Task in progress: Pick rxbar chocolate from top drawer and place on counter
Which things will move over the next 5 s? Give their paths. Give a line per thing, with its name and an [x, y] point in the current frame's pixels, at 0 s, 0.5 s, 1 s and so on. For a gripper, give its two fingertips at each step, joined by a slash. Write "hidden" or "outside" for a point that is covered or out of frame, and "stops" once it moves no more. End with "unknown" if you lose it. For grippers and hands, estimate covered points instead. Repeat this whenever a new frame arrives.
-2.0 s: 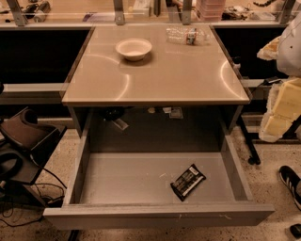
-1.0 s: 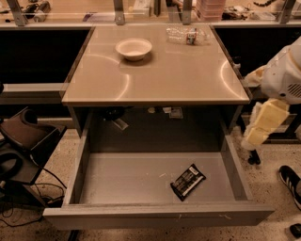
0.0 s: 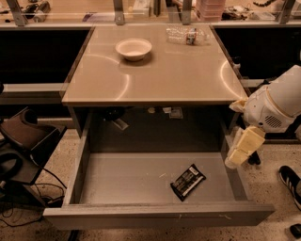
gripper with yellow padded fingers: [230, 165]/[230, 107] [206, 163]/[216, 114] [182, 170]/[201, 129] [169, 176]/[194, 139] [167, 178]/[192, 141] [164, 181]/[190, 144] [162, 182]/[188, 146] [170, 188]/[193, 154] [176, 193]/[198, 161] [177, 196]/[197, 163] [178, 200]/[195, 166]

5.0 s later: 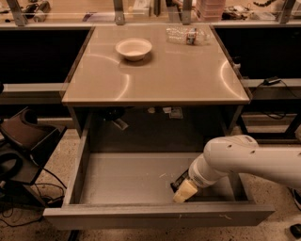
black RXBAR chocolate bar: [188, 183] [188, 182] [188, 180] [189, 181] [193, 179] [200, 157] [203, 150] [201, 124] [201, 99] [209, 80] [216, 68]
gripper with yellow padded fingers: [178, 200]/[195, 166] [177, 197]/[192, 169] [179, 190]/[188, 175] [181, 191]/[188, 179] [185, 188]/[191, 178] [192, 166]/[197, 156] [194, 159]/[199, 148] [190, 132]/[195, 124] [191, 105]/[196, 99] [200, 84]/[203, 79] [206, 70]/[210, 66]

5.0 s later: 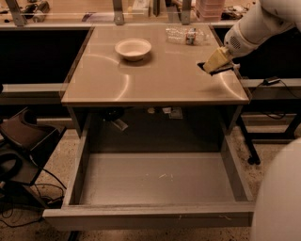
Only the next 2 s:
black RXBAR chocolate bar: [216, 68] [210, 71] [206, 76] stops
gripper with yellow padded fingers: [206, 70]/[210, 66] [202, 72]/[206, 68] [198, 78]/[201, 74] stops

